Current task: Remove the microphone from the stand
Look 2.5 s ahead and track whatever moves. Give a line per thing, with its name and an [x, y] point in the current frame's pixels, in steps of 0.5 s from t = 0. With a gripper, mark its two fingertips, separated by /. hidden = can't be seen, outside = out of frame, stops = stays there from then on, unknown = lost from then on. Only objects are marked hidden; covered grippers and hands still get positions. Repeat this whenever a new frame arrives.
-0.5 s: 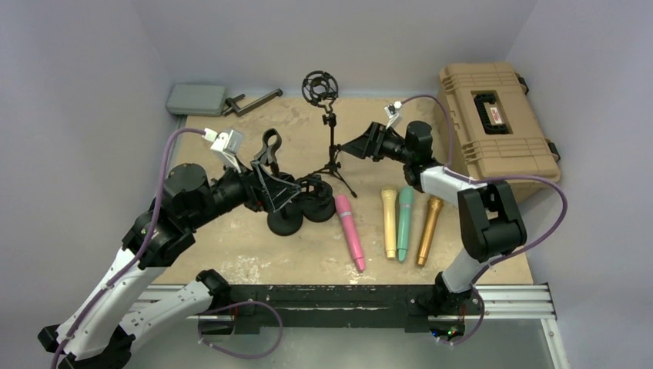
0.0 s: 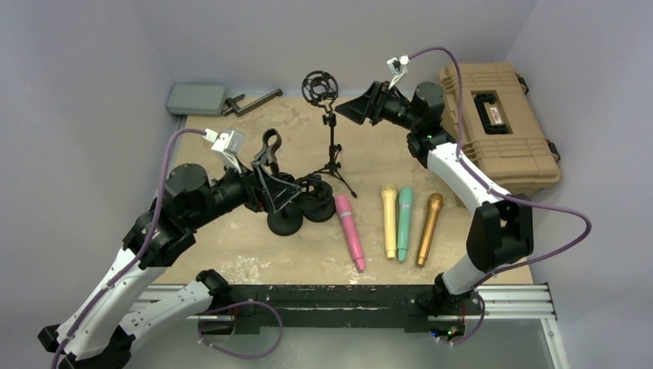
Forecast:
black tripod stand with shock mount: [328, 129] [328, 129] [329, 136] [330, 142] stops
robot's left gripper: [281, 180]/[300, 187] [279, 183]/[298, 189] [279, 183]/[298, 189] [278, 184]/[298, 190] [262, 185]/[282, 192] [218, 179]/[238, 192]
robot's right gripper: [335, 109]/[346, 106] [323, 112]/[332, 110] [325, 116]/[331, 114] [327, 142]/[338, 141] [348, 131]/[370, 128] [408, 126]/[442, 116]

